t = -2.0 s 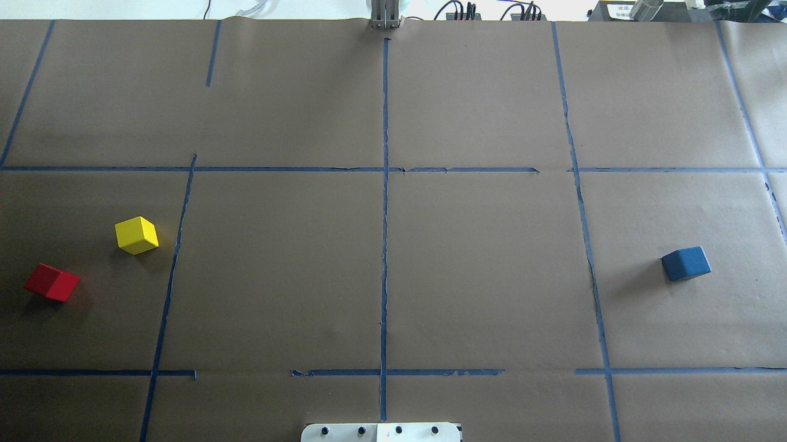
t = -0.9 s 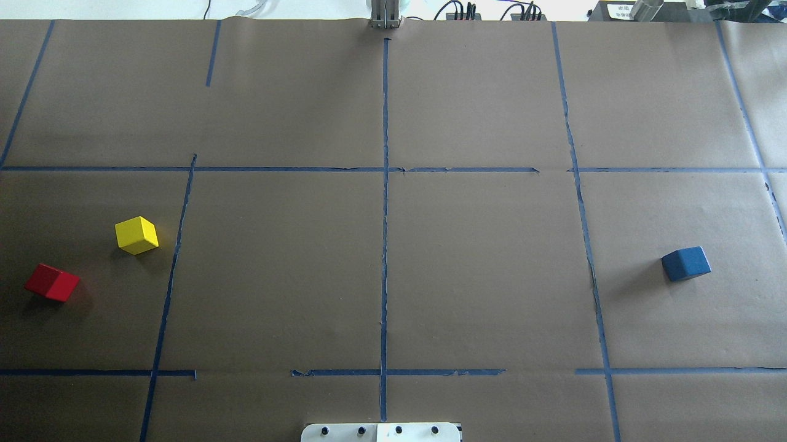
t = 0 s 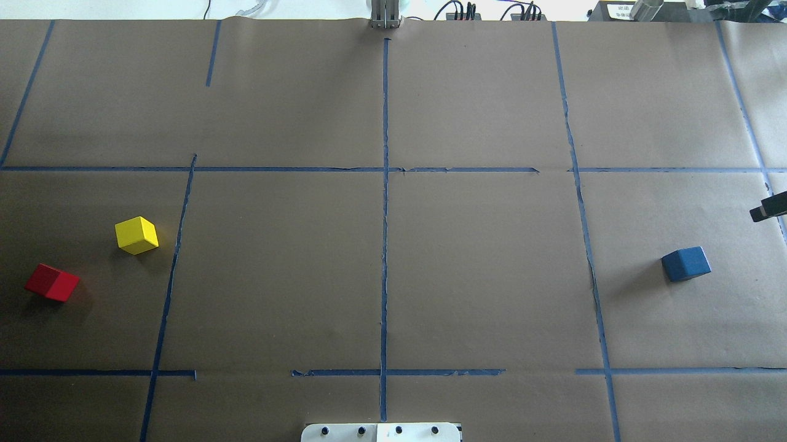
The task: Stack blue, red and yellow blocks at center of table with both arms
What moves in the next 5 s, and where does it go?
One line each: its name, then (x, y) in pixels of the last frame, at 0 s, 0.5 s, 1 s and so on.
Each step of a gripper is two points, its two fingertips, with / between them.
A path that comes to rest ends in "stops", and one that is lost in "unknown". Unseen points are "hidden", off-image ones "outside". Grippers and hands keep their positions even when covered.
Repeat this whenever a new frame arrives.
blue block: (686, 264) (686, 264) (686, 264) (686, 264) (686, 264) (663, 252) (545, 221) (486, 220) (438, 224) (391, 228) (381, 228)
robot's right gripper: (750, 217)/outside (699, 230)/(743, 228) (679, 251)/(722, 246) (672, 263)/(716, 256) (670, 268)/(709, 260) (654, 260)/(678, 255) (533, 221)/(559, 219) (416, 204)/(443, 207) (373, 217)/(399, 221) (370, 228)/(395, 231) (359, 225)/(400, 228)

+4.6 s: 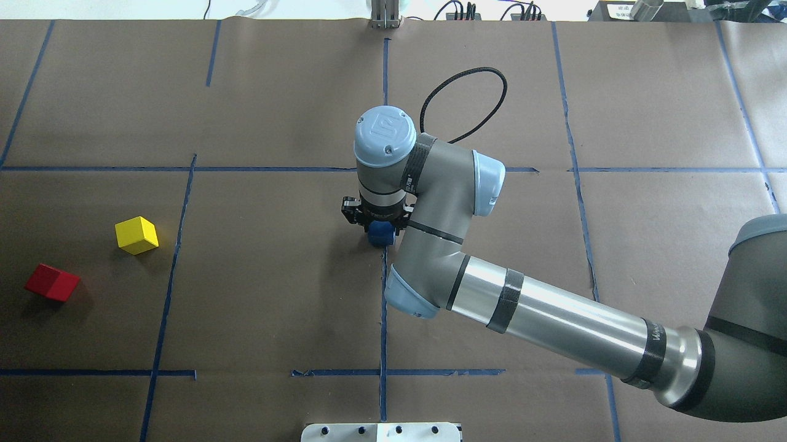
red block: (52, 282) (52, 282) (52, 282) (52, 282) (52, 282) (52, 282) (52, 283) (63, 275) (125, 252) (241, 226) (342, 211)
robot's left gripper: outside outside outside outside/(34, 258) (5, 267)/(43, 286) (22, 276)/(61, 292) (34, 276)/(70, 290) (48, 277)/(71, 286) (102, 246)/(128, 251) (234, 235)/(265, 236) (335, 205)/(365, 205)
robot's right gripper: (370, 228)/(395, 231) (357, 222)/(400, 226) (369, 195)/(419, 201) (420, 183)/(469, 186) (428, 182)/(477, 183) (426, 180)/(476, 182) (432, 182)/(482, 184) (432, 182)/(483, 184) (443, 183)/(494, 185) (459, 178)/(510, 181) (498, 184)/(548, 186)

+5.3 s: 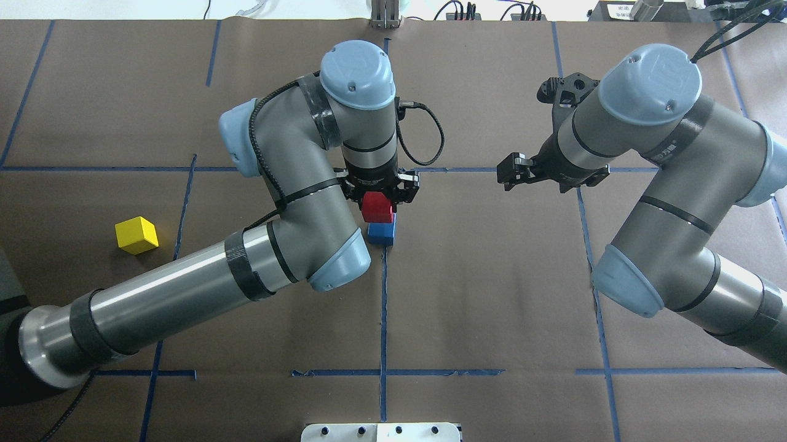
robot's left gripper: (363, 208)/(392, 210) (374, 222)/(402, 225) (375, 218)/(402, 221) (372, 216)/(399, 219) (369, 217)/(396, 220) (369, 218)/(396, 221) (370, 218)/(397, 221) (370, 218)/(397, 221) (369, 218)/(397, 221) (369, 218)/(396, 221) (362, 217)/(399, 222)

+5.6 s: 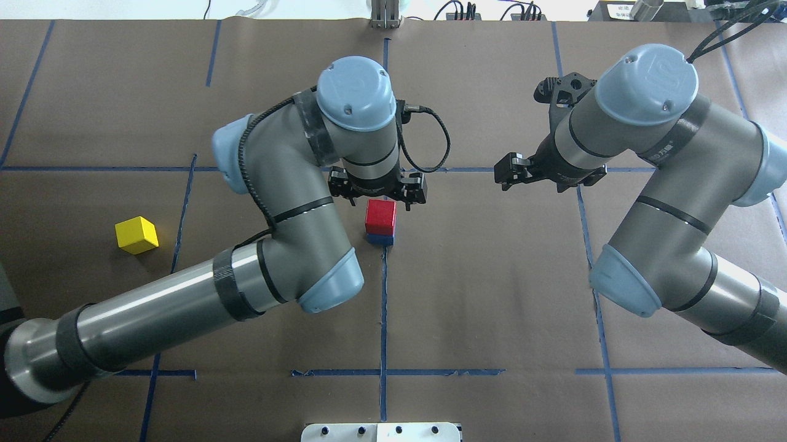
yellow block: (136, 235) (136, 235) (136, 235) (136, 235) (136, 235) (136, 235) (137, 235) (143, 233) (182, 222) (263, 202) (342, 199)
robot's left gripper: (355, 203)/(404, 207) (270, 187)/(320, 190) (148, 210)/(198, 217) (100, 230)/(151, 228) (104, 234)/(153, 224) (107, 238)/(155, 226) (111, 237)/(158, 225) (131, 233)/(158, 227) (168, 223)/(196, 216) (251, 185)/(282, 178) (334, 193)/(365, 190)
robot's right gripper: (505, 186)/(556, 187) (514, 182)/(564, 184) (532, 179)/(583, 181) (544, 173)/(595, 175) (544, 173)/(595, 176) (543, 175)/(594, 178) (542, 176)/(592, 179) (540, 178)/(591, 181) (537, 180)/(588, 182) (542, 174)/(592, 176) (578, 167)/(629, 167)

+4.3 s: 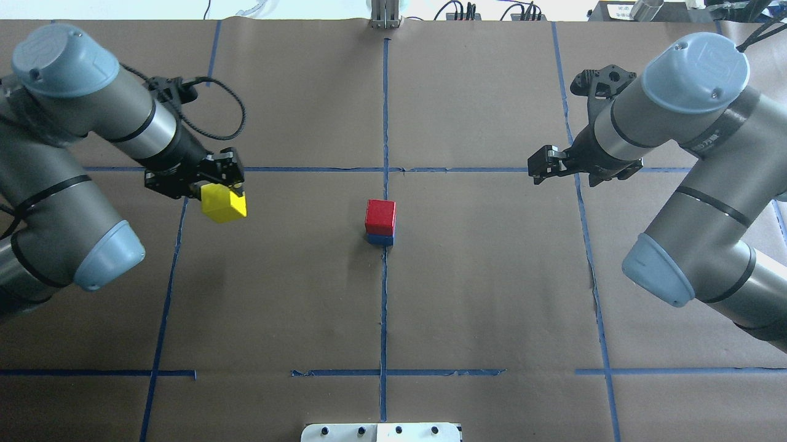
yellow block: (223, 203) (306, 201) (364, 192) (380, 192) (380, 196) (382, 200) (382, 202) (382, 203) stops
robot's left gripper: (211, 201)/(240, 194) (295, 190)/(326, 186) (362, 186)/(393, 184) (364, 184)/(394, 182) (367, 195)/(397, 194) (368, 197)/(398, 196) (368, 197)/(398, 196) (368, 198)/(397, 197) (367, 201)/(397, 199) (370, 207)/(399, 206) (362, 206)/(413, 204)
robot's right gripper: (537, 179)/(588, 181) (554, 169)/(605, 170) (599, 167)/(650, 166) (603, 168)/(655, 167) (601, 168)/(653, 167) stops

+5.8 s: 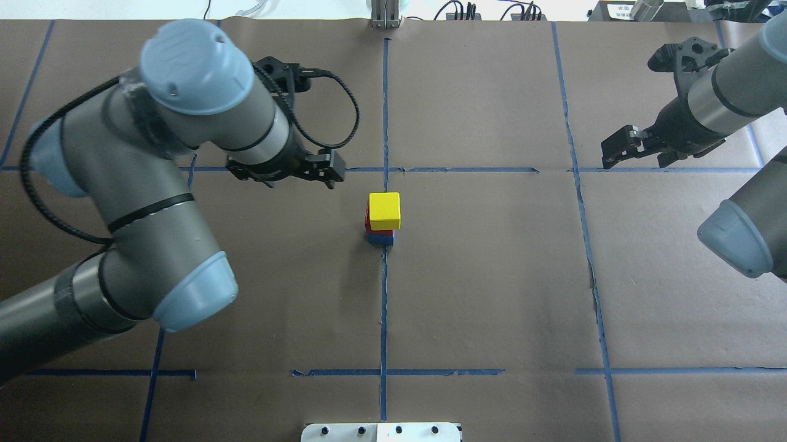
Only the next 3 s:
robot's left gripper: (275, 183)/(329, 184) (127, 163)/(178, 175) outside outside outside stops
robot's right gripper: (607, 164)/(658, 163) (663, 160)/(715, 154) (767, 171)/outside outside outside outside outside

